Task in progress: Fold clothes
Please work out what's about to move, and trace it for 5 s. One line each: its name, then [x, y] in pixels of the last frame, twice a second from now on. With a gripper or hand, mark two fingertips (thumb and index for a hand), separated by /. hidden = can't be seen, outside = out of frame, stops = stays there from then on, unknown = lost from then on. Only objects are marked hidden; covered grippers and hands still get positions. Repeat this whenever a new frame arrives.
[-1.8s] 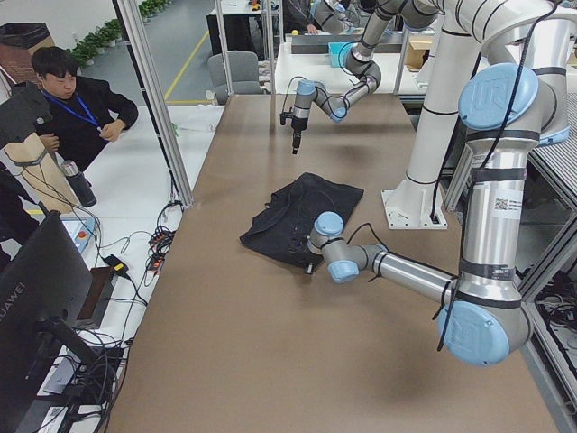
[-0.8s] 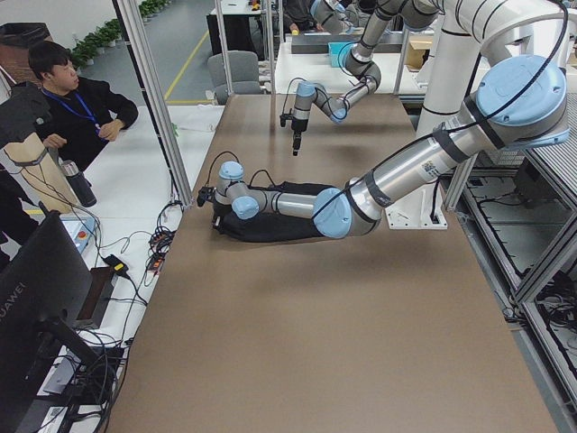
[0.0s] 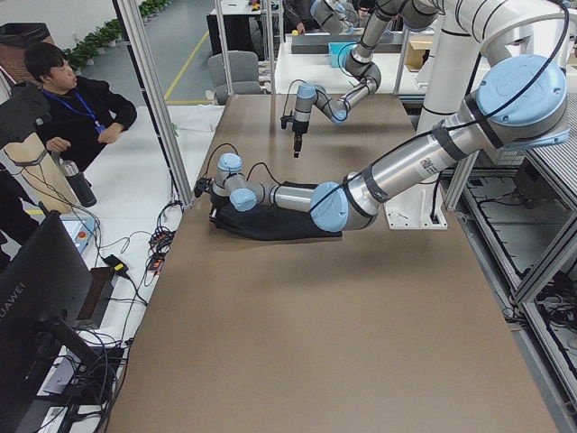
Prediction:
left gripper: [211, 219]/[214, 217] [197, 226]/[197, 223] [197, 228]/[198, 224] [198, 230]/[199, 226] [198, 231]/[199, 227] stops
right gripper: [296, 158]/[298, 155] [287, 165]/[289, 162] [289, 172]/[290, 169] [291, 180]/[292, 177] [292, 186]/[294, 183] [292, 185]/[294, 183] [292, 185]/[294, 183] [294, 183]/[296, 181] [298, 179]/[299, 178] [301, 176]/[303, 174] [302, 174]/[304, 172]
hand on the left: [68, 143]/[66, 149] [70, 144]/[69, 151] [72, 147]/[72, 153] [75, 149]/[75, 156] [77, 152]/[78, 158] [77, 152]/[78, 159] [77, 152]/[78, 159] [80, 152]/[81, 159] [85, 150]/[86, 158] [90, 149]/[91, 156] [90, 147]/[91, 154]

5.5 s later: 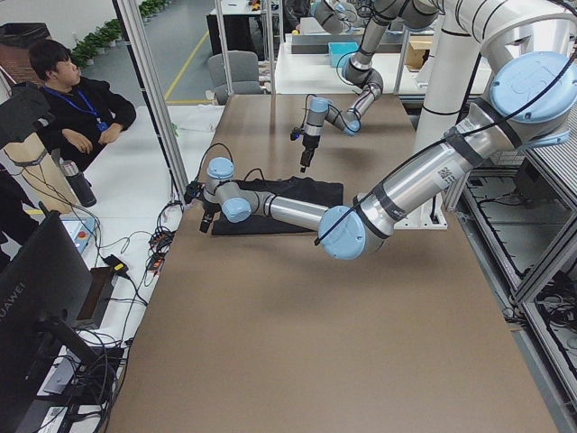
left gripper: [203, 233]/[204, 229] [204, 234]/[205, 230] [206, 235]/[207, 231] [207, 236]/[208, 232] [207, 236]/[208, 232] [210, 234]/[211, 230] [214, 231]/[216, 227] [219, 228]/[221, 224] [244, 229]/[245, 224] [304, 234]/[303, 229] [338, 239]/[336, 233]
right gripper: [302, 172]/[304, 170] [309, 176]/[311, 174] [317, 181]/[319, 178] [321, 183]/[323, 181] [320, 184]/[323, 182] [321, 182]/[323, 181] [322, 179]/[324, 177] [324, 175]/[326, 174] stops
hand on the left: [89, 143]/[89, 151] [88, 144]/[88, 152] [86, 145]/[87, 153] [86, 146]/[87, 154] [86, 146]/[87, 154] [83, 146]/[84, 155] [78, 146]/[78, 155] [73, 146]/[73, 156] [71, 148]/[71, 157] [74, 153]/[77, 160] [78, 159]/[80, 164]

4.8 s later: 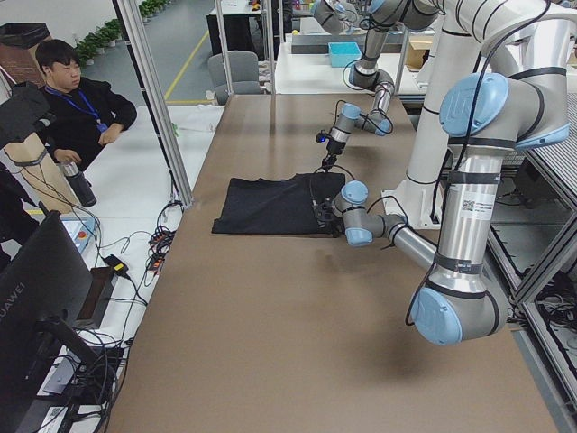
black T-shirt: [282, 206] [282, 206] [282, 206] [282, 206] [282, 205] [287, 204] [298, 203] [298, 204] [292, 205] [288, 205] [284, 206]
left gripper: [334, 237]/[333, 232] [341, 240]/[339, 235] [346, 240]/[344, 235] [347, 234]/[345, 231] [348, 228]/[346, 225] [350, 216]/[348, 213] [355, 197]/[353, 194] [341, 192]/[339, 189] [314, 198]/[312, 194] [287, 203]/[286, 200] [265, 207]/[264, 203]
right gripper: [325, 173]/[326, 171] [325, 173]/[326, 171] [325, 173]/[326, 171] [325, 173]/[326, 171] [325, 173]/[326, 171] [331, 170]/[333, 168] [344, 163]/[347, 161] [340, 158]/[343, 157] [321, 159]/[323, 157] [299, 165]/[302, 163] [283, 168]/[286, 166]
hand on the left: [76, 156]/[79, 161] [81, 162]/[81, 167] [80, 150]/[79, 152] [66, 103]/[68, 98] [61, 88]/[65, 80] [74, 96]/[80, 93] [102, 113]/[109, 118] [114, 120]/[122, 128] stops

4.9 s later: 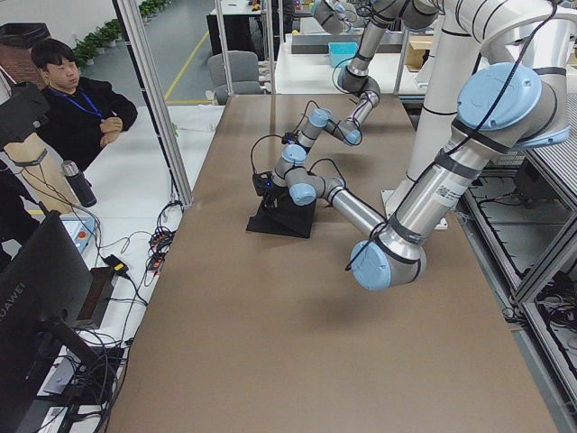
left gripper: [267, 207]/[266, 204] [258, 205]/[258, 202] [253, 205]/[253, 202] [253, 209]/[253, 205] [254, 213]/[253, 209] [255, 211]/[254, 207] [260, 209]/[259, 204] [264, 214]/[263, 208] [243, 219]/[244, 214] [222, 222]/[229, 218] [197, 275]/[202, 271]
right gripper: [282, 169]/[285, 167] [285, 167]/[288, 165] [286, 167]/[289, 165] [285, 173]/[288, 172] [284, 180]/[287, 178] [260, 174]/[263, 171] [235, 166]/[238, 163] [234, 166]/[236, 164] [239, 167]/[242, 165] [244, 164]/[247, 161] [256, 138]/[260, 136]
hand on the left: [114, 120]/[122, 128] [128, 124]/[134, 131] [131, 128]/[135, 134] [108, 131]/[113, 139] [86, 135]/[91, 145] [78, 145]/[82, 154] [76, 155]/[78, 163] [76, 159]/[79, 167] [77, 161]/[81, 168] stops
hand on the right: [104, 136]/[100, 144] [105, 138]/[101, 145] [107, 138]/[102, 144] [110, 133]/[107, 140] [113, 129]/[111, 136] [117, 123]/[117, 130] [122, 121]/[124, 127] [126, 125]/[128, 130] stops

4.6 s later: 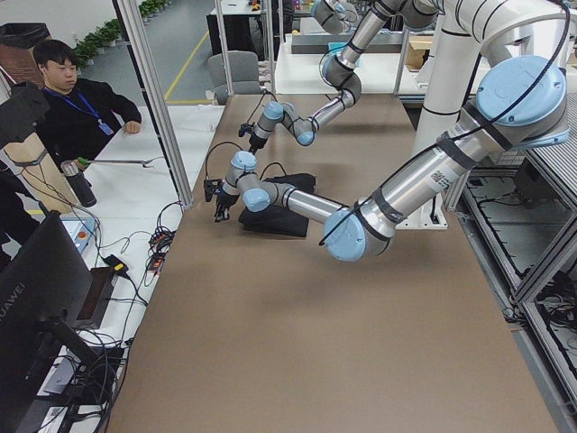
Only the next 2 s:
left gripper: [216, 222]/[225, 219] [189, 296]/[193, 291] [162, 370]/[162, 364] [151, 431]/[148, 427] [225, 431]/[222, 431]
right gripper: [245, 162]/[248, 160] [261, 129]/[264, 127] [276, 95]/[281, 95] [291, 66]/[297, 66] [302, 59]/[307, 59]

